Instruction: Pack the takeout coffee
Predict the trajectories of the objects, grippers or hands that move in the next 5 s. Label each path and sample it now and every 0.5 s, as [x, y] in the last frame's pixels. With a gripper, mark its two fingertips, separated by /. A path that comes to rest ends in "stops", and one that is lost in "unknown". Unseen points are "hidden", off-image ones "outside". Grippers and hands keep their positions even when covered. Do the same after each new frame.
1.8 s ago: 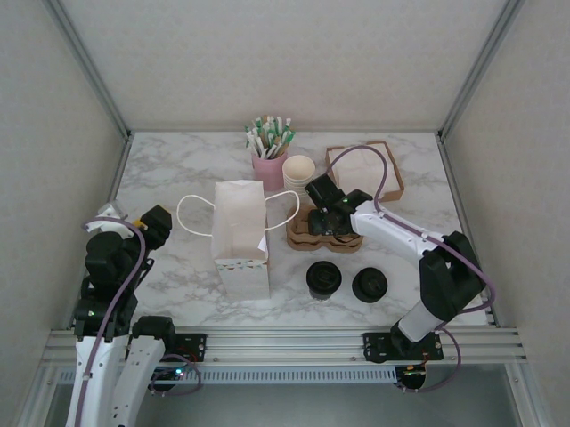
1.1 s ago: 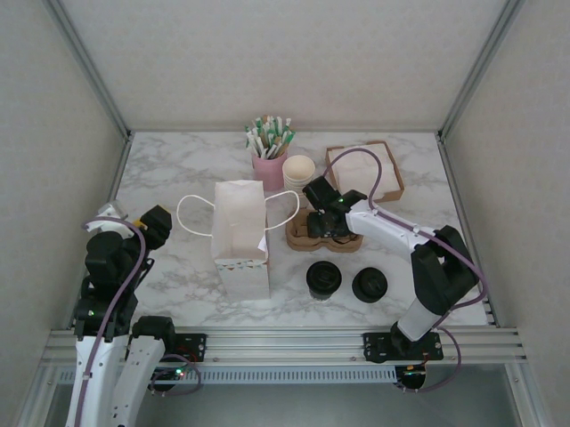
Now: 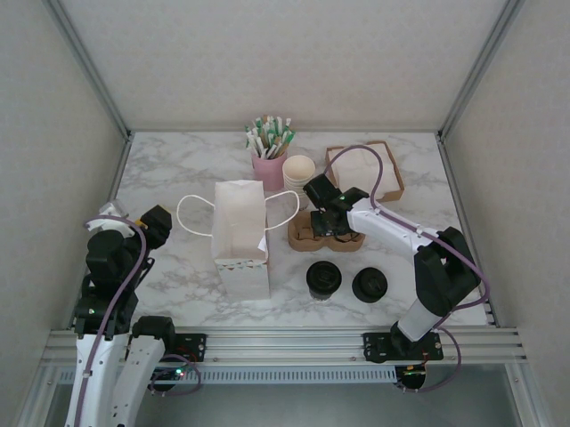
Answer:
brown pulp cup carrier: [326, 231] [326, 231] [326, 231] [326, 231] [326, 229] [331, 220] [343, 204] [355, 190] [355, 191] [354, 192] [326, 203]
robot's left gripper: [139, 221]/[155, 208] [139, 221]/[154, 208] [139, 221]/[155, 208] [139, 221]/[155, 208] [139, 221]/[155, 208] [139, 221]/[155, 208] [119, 222]/[140, 206] [162, 241]/[183, 228] [191, 239]/[211, 232] [202, 216]/[207, 215] [204, 210]/[204, 210]
robot's right gripper: [321, 227]/[333, 226] [321, 224]/[332, 223] [320, 225]/[335, 224] [318, 228]/[336, 227] [320, 226]/[335, 226] [324, 214]/[338, 214] [341, 202]/[356, 201] [354, 187]/[370, 186] [354, 188]/[370, 185] [352, 188]/[368, 185] [340, 196]/[355, 191]

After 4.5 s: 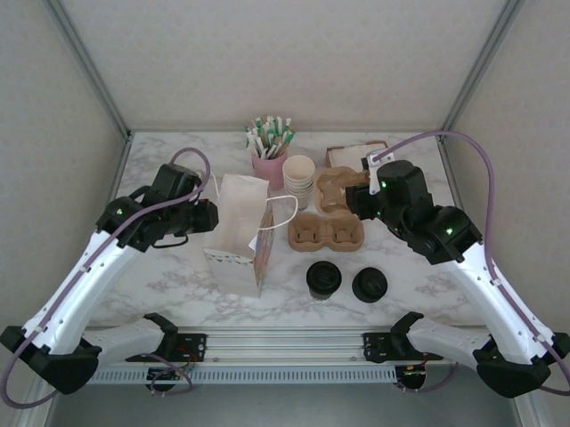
brown pulp cup carrier: [354, 192] [326, 203] [298, 214] [273, 225] [260, 233] [251, 238] [248, 238] [248, 238] [248, 238] [247, 234] [247, 232]
robot's left gripper: [202, 216]/[207, 215] [204, 210]/[204, 210] [214, 221]/[214, 221] [214, 221]/[214, 221] [215, 221]/[215, 221] [216, 222]/[216, 222] [217, 222]/[217, 222] stops
robot's right gripper: [352, 188]/[368, 185] [341, 196]/[355, 190] [303, 211]/[315, 202] [271, 228]/[279, 217] [252, 239]/[258, 228] [248, 244]/[253, 233] [248, 240]/[254, 230] [248, 238]/[255, 228] [246, 241]/[254, 230] [246, 235]/[254, 225] [248, 234]/[256, 224]

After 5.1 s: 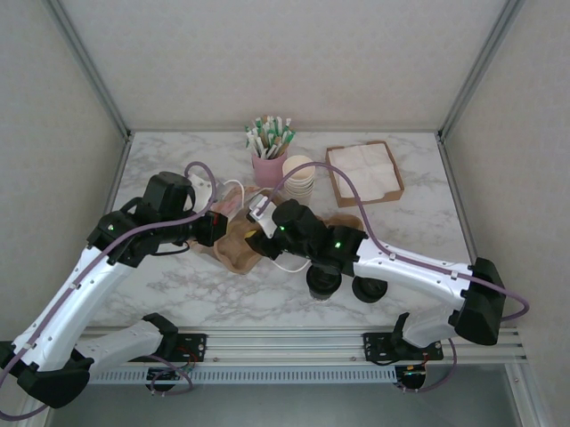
paper bag with white handles: [236, 228] [236, 226] [237, 225] [238, 224] [244, 217] [248, 213] [251, 209] [251, 205] [251, 202] [248, 201] [244, 200]
brown pulp cup carrier: [248, 232] [250, 231] [252, 230] [253, 228] [259, 222] [259, 220] [257, 213] [256, 209] [256, 206] [252, 205] [247, 205]
robot's left gripper: [222, 222]/[222, 222] [222, 223]/[222, 223] [223, 222]/[223, 222] [223, 222]/[224, 222] [210, 216]/[233, 220] [176, 225]/[203, 222] [181, 218]/[209, 214] [198, 191]/[223, 192] [204, 188]/[228, 190] [205, 187]/[228, 189] [218, 190]/[220, 190]
robot's right gripper: [249, 234]/[257, 224] [252, 231]/[261, 223] [254, 231]/[263, 224] [257, 228]/[266, 222] [259, 224]/[269, 220] [255, 221]/[266, 216] [249, 212]/[258, 207] [248, 210]/[258, 204] [249, 206]/[259, 201] [246, 206]/[256, 200] [236, 205]/[246, 199]

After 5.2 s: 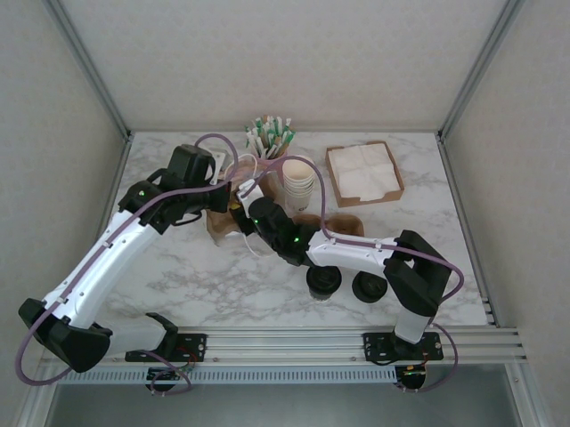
paper bag with white handles: [242, 199] [243, 203] [250, 214] [253, 221] [247, 220] [240, 220] [233, 222] [233, 222] [233, 223] [237, 226] [248, 238]
brown pulp cup carrier: [244, 205] [248, 206] [262, 216] [267, 222] [254, 212] [242, 204] [230, 201] [230, 197] [232, 196] [236, 199] [243, 208]
robot's left gripper: [221, 190]/[221, 190] [229, 186]/[229, 186] [224, 199]/[224, 199] [231, 206]/[231, 206] [219, 198]/[219, 198] [199, 197]/[215, 189] [152, 200]/[172, 187] [151, 215]/[164, 200] [171, 209]/[185, 193] [209, 177]/[219, 166] [231, 191]/[241, 183]
robot's right gripper: [235, 204]/[245, 198] [239, 201]/[249, 195] [257, 218]/[268, 211] [264, 230]/[274, 222] [252, 215]/[260, 207] [240, 208]/[247, 199] [228, 203]/[233, 194] [227, 198]/[230, 189] [227, 203]/[230, 194] [229, 203]/[232, 194] [240, 210]/[242, 200]

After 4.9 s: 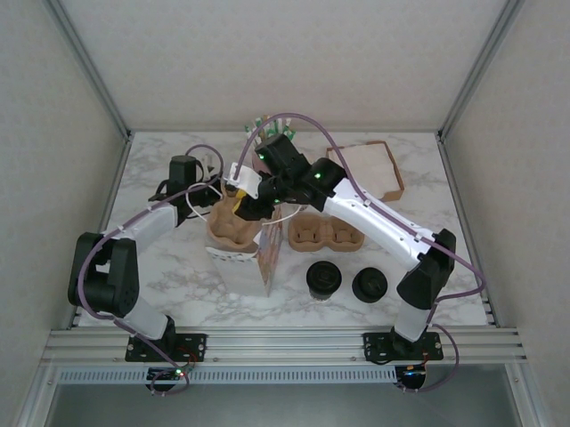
brown pulp cup carrier: [241, 207] [251, 212] [258, 217] [257, 226] [256, 230] [260, 241] [258, 246] stops
robot's left gripper: [229, 190]/[240, 182] [227, 194]/[240, 186] [205, 188]/[222, 178] [195, 191]/[212, 178] [191, 199]/[208, 187] [184, 203]/[201, 190] [160, 220]/[184, 202] [151, 232]/[175, 214] [175, 237]/[193, 223] [168, 242]/[189, 228] [166, 243]/[186, 229]
robot's right gripper: [236, 210]/[239, 200] [258, 213]/[261, 202] [259, 221]/[262, 210] [257, 234]/[260, 224] [252, 234]/[257, 218] [252, 234]/[257, 217] [242, 201]/[260, 176] [309, 211]/[340, 193] [345, 259]/[377, 248] [317, 281]/[346, 265] [314, 281]/[342, 269]

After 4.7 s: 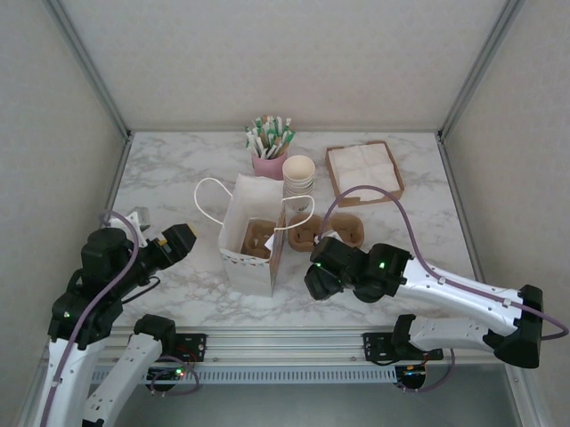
paper bag with white handles: [253, 236] [253, 236] [253, 236] [253, 236] [253, 236] [253, 236] [253, 236] [255, 237] [261, 240] [274, 238] [285, 236]
coffee cup with black lid: [323, 280] [323, 280] [323, 280] [323, 280] [323, 280] [323, 280] [323, 280] [332, 266] [352, 232] [338, 206] [303, 193]
robot's left gripper: [166, 242]/[187, 228] [169, 248]/[188, 234] [179, 263]/[192, 252] [190, 273]/[202, 262] [192, 272]/[203, 262] [192, 272]/[204, 261] [199, 272]/[211, 263] [212, 272]/[222, 264] [224, 280]/[234, 274] [242, 284]/[253, 280] [270, 280]/[281, 278]
robot's right gripper: [314, 280]/[344, 266] [312, 280]/[339, 269] [312, 278]/[339, 268] [311, 278]/[337, 269] [313, 279]/[340, 269] [311, 281]/[340, 271] [311, 281]/[338, 272] [320, 276]/[343, 268] [344, 237]/[371, 229] [341, 197]/[372, 186] [296, 198]/[325, 179]

